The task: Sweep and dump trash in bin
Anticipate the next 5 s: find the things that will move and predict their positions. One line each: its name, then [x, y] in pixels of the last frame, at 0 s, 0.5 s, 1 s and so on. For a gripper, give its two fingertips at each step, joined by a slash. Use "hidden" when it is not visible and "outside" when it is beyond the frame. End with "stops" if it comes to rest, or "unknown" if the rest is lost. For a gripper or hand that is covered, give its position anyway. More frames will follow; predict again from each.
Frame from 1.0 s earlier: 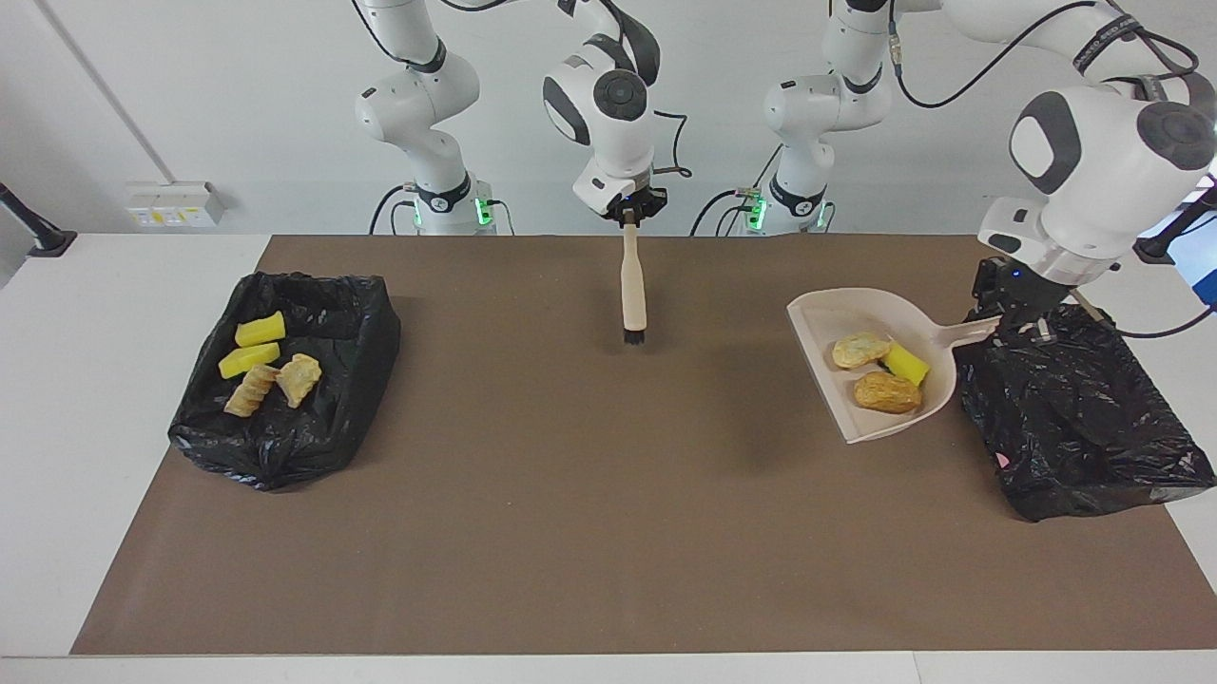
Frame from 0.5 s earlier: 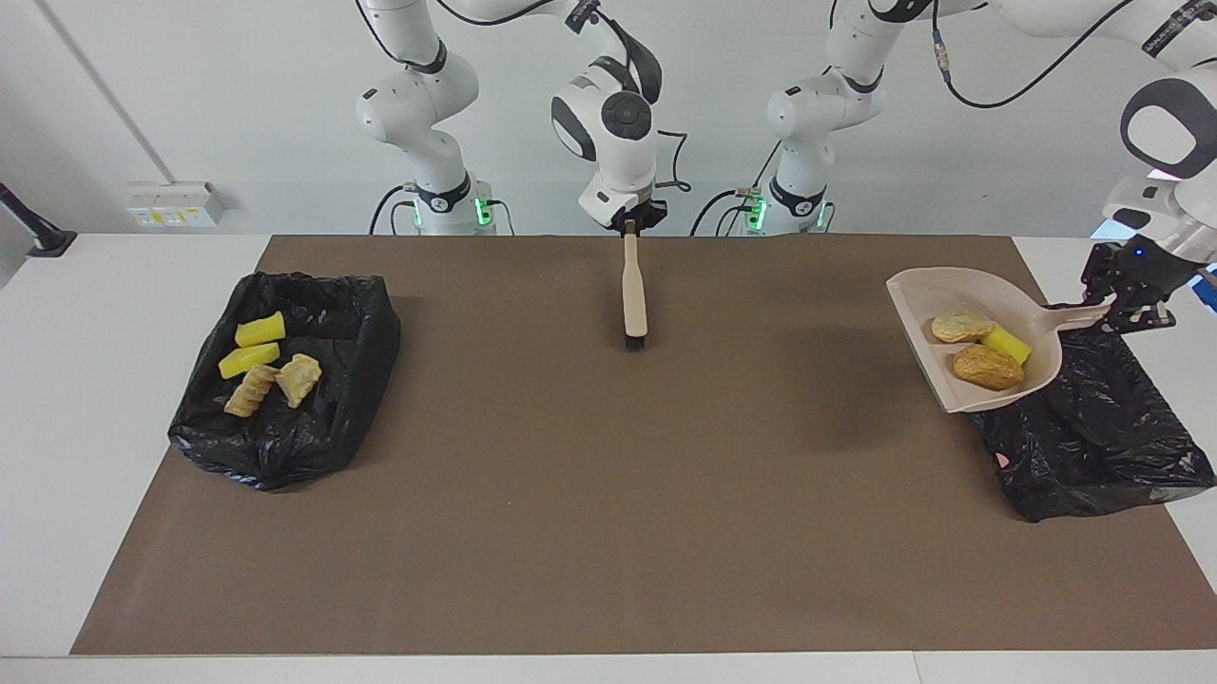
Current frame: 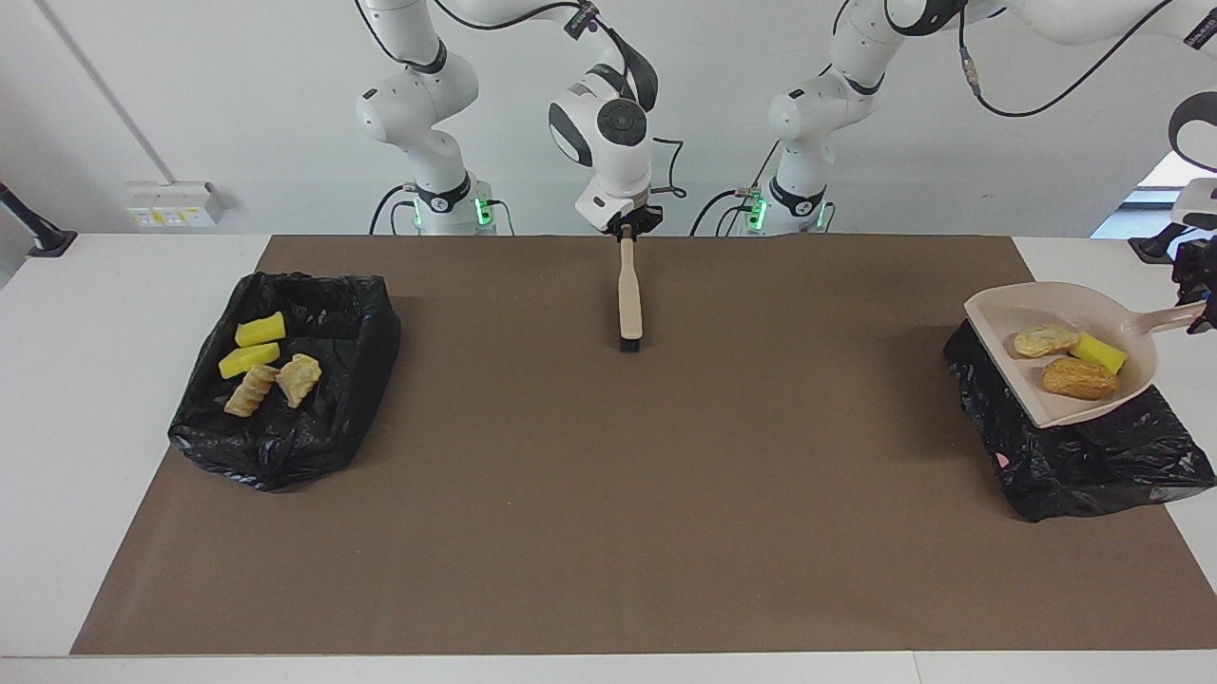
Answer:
beige dustpan: [1065, 350] [1122, 361] [1152, 361] [1149, 359] [1156, 324] [1097, 336] [1012, 381] [895, 419] [766, 436] [661, 441] [635, 437]
small golden ridged pastry: [1044, 342] [1097, 351] [1116, 357] [1026, 372] [1025, 372] [1025, 372] hidden [1025, 372] stops
yellow sponge piece: [1099, 353] [1156, 357] [1179, 357] [1096, 376] [1080, 374] hidden hidden [1074, 378] stops
oval brown bread piece: [1080, 380] [1139, 388] [1156, 391] [1070, 429] [1044, 422] stops
robot's left gripper: [1183, 311]/[1197, 328] outside outside outside outside [1195, 244]/outside [1061, 290]/[1085, 299] [904, 320]/[926, 325] [728, 355]/[747, 357] [636, 347]/[653, 348] [616, 361]/[643, 361]
robot's right gripper: [621, 240]/[633, 239] [621, 240]/[633, 239] [620, 240]/[633, 239] [618, 242]/[632, 241] [609, 248]/[649, 243] [590, 287]/[637, 284] [514, 330]/[565, 333] [412, 344]/[468, 348] [337, 300]/[400, 309] [271, 243]/[337, 254] [205, 195]/[275, 206]

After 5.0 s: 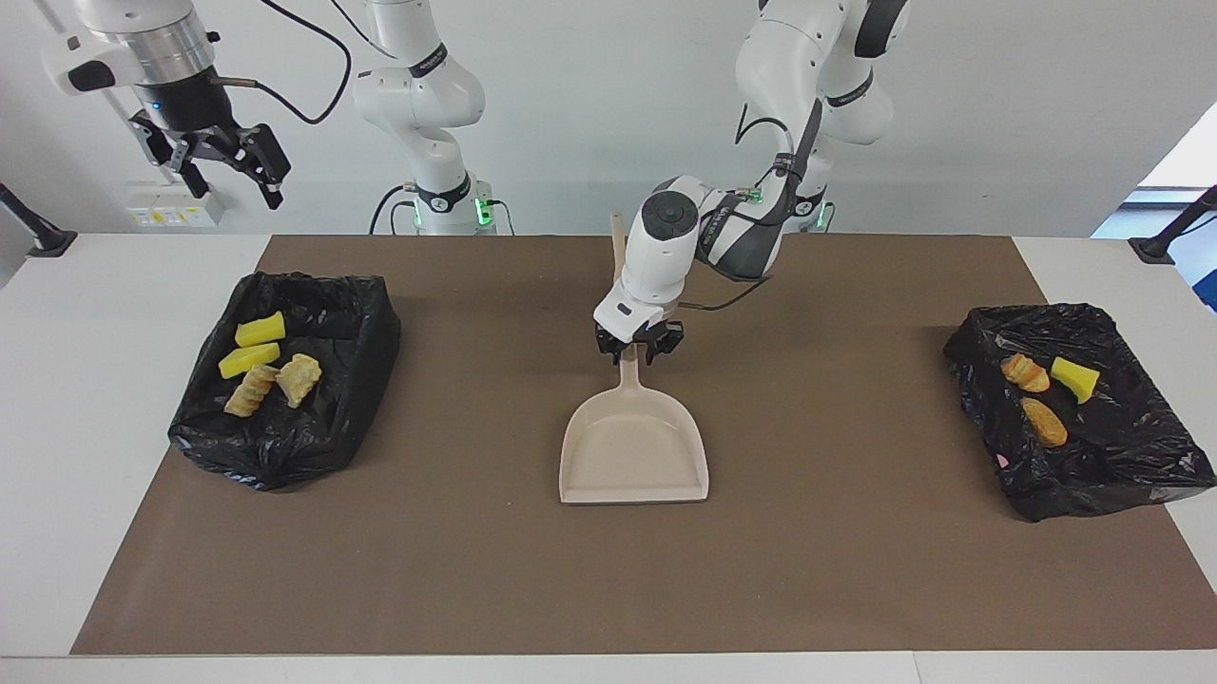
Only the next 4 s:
robot's left gripper: [616, 361]/[645, 361] [657, 345]/[711, 342] [795, 333]/[853, 334] [892, 302]/[952, 311] [904, 300]/[965, 309] [920, 238]/[987, 246] [909, 227]/[976, 236] stops
robot's right gripper: [205, 194]/[274, 205] [224, 190]/[293, 199] [232, 190]/[301, 199] [244, 194]/[315, 201] [250, 200]/[320, 206] [257, 202]/[327, 207] stops

